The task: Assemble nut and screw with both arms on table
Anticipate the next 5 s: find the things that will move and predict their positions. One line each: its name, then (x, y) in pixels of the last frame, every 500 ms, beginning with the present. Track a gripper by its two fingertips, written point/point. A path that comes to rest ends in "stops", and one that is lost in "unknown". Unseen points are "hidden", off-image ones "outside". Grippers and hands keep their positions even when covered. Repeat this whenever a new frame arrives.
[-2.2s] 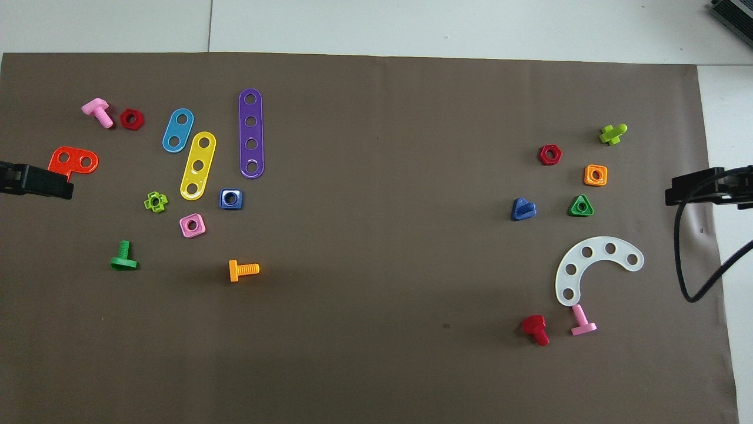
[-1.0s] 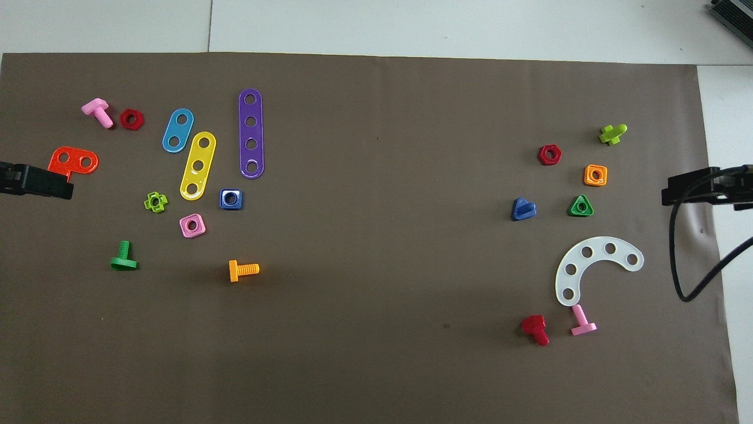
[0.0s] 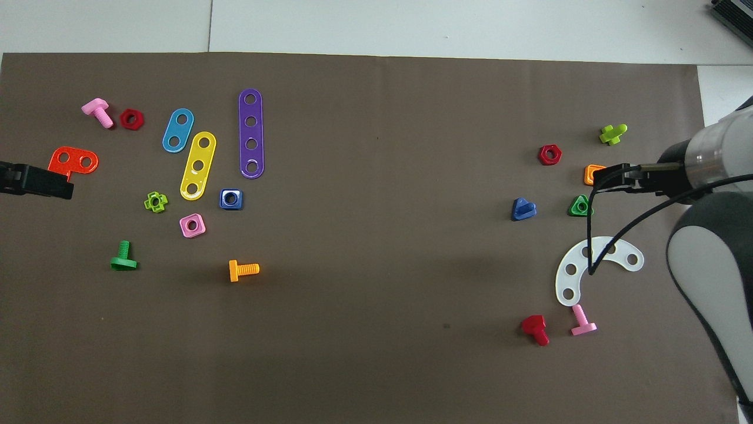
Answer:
blue triangular-head screw: (524, 210) (524, 210) (524, 210) (524, 210) (524, 210) (524, 210) (524, 209) (520, 197) (486, 184) (452, 186) hidden
robot's left gripper: (62, 189)/outside (62, 189)/outside (62, 189)/outside (62, 189)/outside (72, 189)/(6, 182) (78, 186)/(12, 178) stops
robot's right gripper: (658, 188)/(600, 186) (619, 195)/(568, 195) (569, 188)/(525, 190) (556, 201)/(515, 204) (550, 205)/(513, 208) (540, 206)/(520, 208) (534, 206)/(525, 207) (532, 193)/(524, 194) (485, 180)/(476, 180) (413, 191)/(404, 190) (395, 206)/(386, 206)

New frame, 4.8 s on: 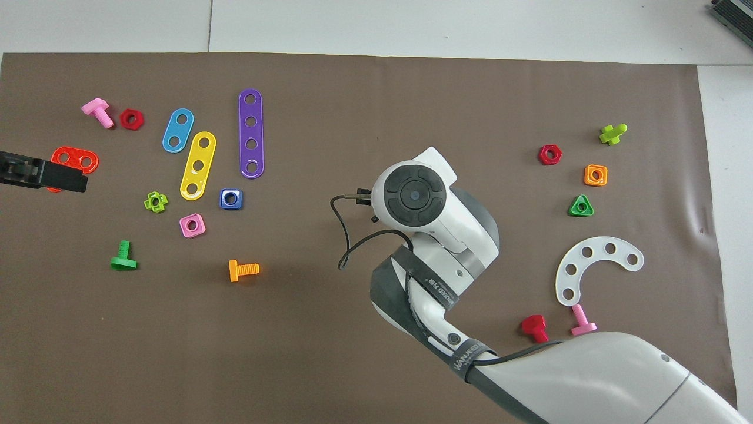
robot's left gripper: (76, 182)/(9, 173) (75, 182)/(9, 173) (75, 182)/(9, 173) (75, 180)/(8, 172) (92, 178)/(29, 170) (158, 180)/(105, 176) (201, 175)/(154, 175) (233, 178)/(190, 180) (247, 183)/(208, 185) (246, 191)/(210, 193) (238, 195)/(218, 197)
robot's right gripper: (397, 200)/(388, 199) (389, 215)/(381, 214) (382, 223)/(374, 223) (391, 224)/(365, 222) (410, 205)/(367, 200) (479, 160)/(432, 148) (611, 146)/(555, 135) (721, 179)/(658, 169) outside/(708, 190) outside/(698, 190) (732, 206)/(665, 199)

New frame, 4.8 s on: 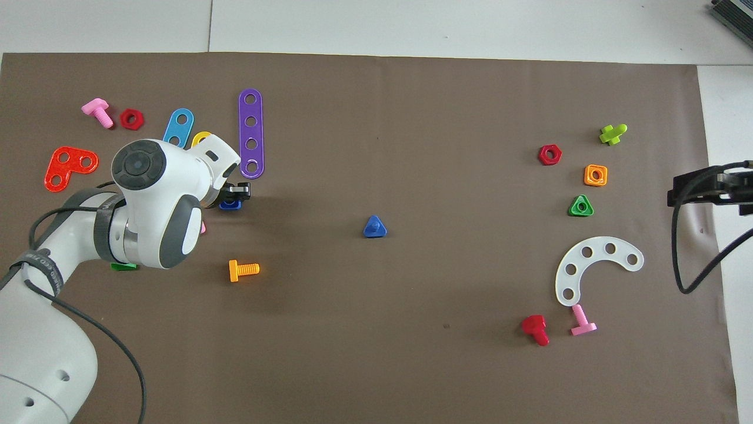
blue square nut: (231, 199) (228, 191) (258, 175) (313, 193) hidden hidden hidden hidden hidden hidden hidden
robot's left gripper: (240, 193)/(218, 194) (235, 184)/(214, 185) (269, 167)/(247, 169) (339, 192)/(317, 194) (377, 197)/(356, 198) (382, 203)/(361, 204) (383, 213)/(362, 214) stops

